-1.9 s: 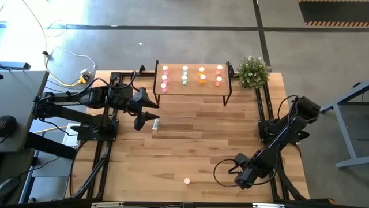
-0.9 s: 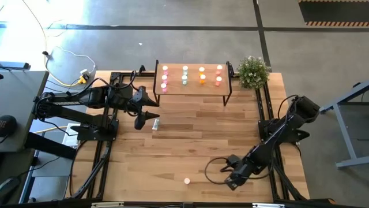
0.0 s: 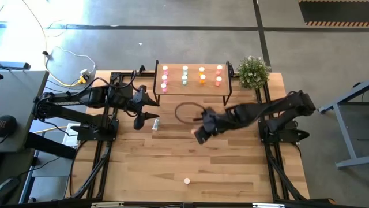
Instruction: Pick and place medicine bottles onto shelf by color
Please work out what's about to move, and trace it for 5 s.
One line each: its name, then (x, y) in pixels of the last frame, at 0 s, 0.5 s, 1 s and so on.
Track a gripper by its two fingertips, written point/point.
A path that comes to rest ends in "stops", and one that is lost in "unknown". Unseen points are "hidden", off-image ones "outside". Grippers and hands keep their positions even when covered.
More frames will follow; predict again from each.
red medicine bottle: (195, 132) (204, 95) (219, 81) hidden hidden hidden hidden hidden hidden hidden hidden
robot's left gripper: (160, 106)/(159, 116) (159, 100)/(160, 109) (158, 93)/(159, 102) stops
robot's right gripper: (197, 135)/(201, 133) (205, 98)/(209, 96) (222, 82)/(225, 80) (223, 89)/(226, 87) (220, 93)/(222, 90) (220, 92)/(222, 89) stops

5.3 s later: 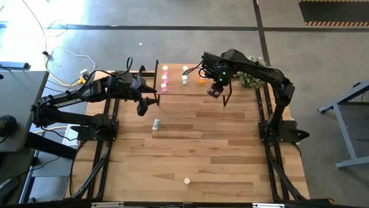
robot's left gripper: (157, 92)/(159, 100) (157, 92)/(159, 100) (157, 92)/(159, 100) (156, 93)/(158, 102) (151, 99)/(153, 107) (151, 99)/(152, 108) (149, 107)/(150, 115) (148, 114)/(151, 121) (146, 120)/(150, 126) (149, 121)/(154, 125) (152, 123)/(158, 126)
robot's right gripper: (217, 91)/(220, 87) (218, 90)/(221, 86) (217, 88)/(220, 84) (213, 85)/(217, 81) (206, 104)/(210, 100) (202, 128)/(208, 123) (209, 146)/(213, 138) (213, 147)/(217, 140) (201, 129)/(205, 122) (198, 112)/(201, 105) (200, 100)/(203, 93)

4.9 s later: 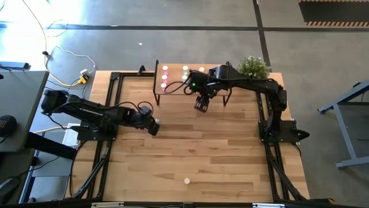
teal medicine bottle: (156, 124) (156, 124) hidden hidden hidden hidden hidden (176, 122) (176, 121) (177, 120) (178, 118)
robot's left gripper: (151, 122)/(157, 126) (152, 124)/(158, 127) (151, 125)/(157, 128) (153, 129)/(156, 131) (153, 128)/(154, 132) (160, 118)/(159, 123) (167, 113)/(164, 116) (175, 116)/(173, 119) (178, 115)/(175, 116) stops
robot's right gripper: (200, 102)/(203, 95) (201, 99)/(203, 92) (200, 99)/(203, 92) (197, 98)/(200, 91) (191, 109)/(192, 102) (187, 115)/(187, 109) (182, 117)/(184, 114) (179, 118)/(181, 116) (178, 121)/(181, 119) stops

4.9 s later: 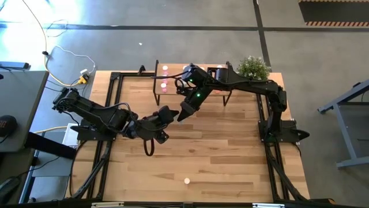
teal medicine bottle: (178, 119) (178, 114) (179, 109) (188, 92) (199, 73) (211, 53) (210, 65) (206, 90) (195, 100) (187, 94) (184, 90)
robot's left gripper: (179, 112)/(176, 114) (179, 112)/(176, 114) (177, 106)/(174, 109) (173, 99)/(172, 104) (168, 84)/(171, 91) (162, 76)/(167, 83) (157, 71)/(162, 79) (157, 77)/(162, 84) (153, 75)/(157, 83) (146, 71)/(151, 79) (142, 69)/(147, 77)
robot's right gripper: (179, 121)/(180, 120) (179, 120)/(180, 120) (179, 115)/(180, 114) (181, 94)/(182, 93) (186, 67)/(186, 65) (209, 52)/(210, 48) (208, 70)/(210, 68) (202, 91)/(204, 89) (194, 99)/(197, 97) (184, 95)/(188, 94) (181, 90)/(184, 89)

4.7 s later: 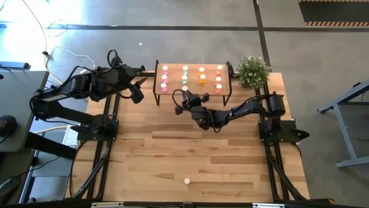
robot's left gripper: (143, 70)/(148, 77) (142, 69)/(147, 77) (142, 69)/(147, 77) (142, 69)/(147, 77) (141, 68)/(146, 76) (142, 68)/(146, 76) (147, 87)/(150, 94) (155, 109)/(156, 116) (154, 119)/(155, 126) stops
robot's right gripper: (183, 92)/(186, 91) (182, 90)/(184, 88) (183, 89)/(186, 87) (182, 89)/(186, 87) (182, 91)/(187, 88) (185, 93)/(191, 90) (192, 112)/(196, 108) (191, 134)/(193, 130) (197, 158)/(196, 150) (193, 174)/(189, 166) (189, 182)/(185, 175)

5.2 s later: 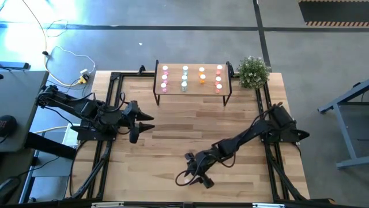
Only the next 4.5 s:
orange medicine bottle with white cap: (187, 181) (187, 181) (187, 181) (187, 181) (187, 181) (186, 180) (182, 170) (179, 152) (189, 128) (200, 103)
robot's left gripper: (154, 119)/(155, 126) (154, 119)/(155, 125) (154, 118)/(155, 125) (154, 118)/(155, 124) (154, 118)/(155, 124) (154, 118)/(155, 124) (154, 115)/(155, 122) (151, 104)/(152, 111) stops
robot's right gripper: (190, 184)/(185, 177) (189, 185)/(185, 178) (189, 185)/(184, 178) (189, 185)/(185, 179) (188, 184)/(185, 180) (188, 184)/(185, 179) (181, 177)/(180, 173) (175, 155)/(175, 151) (181, 125)/(184, 122) (197, 100)/(200, 97)

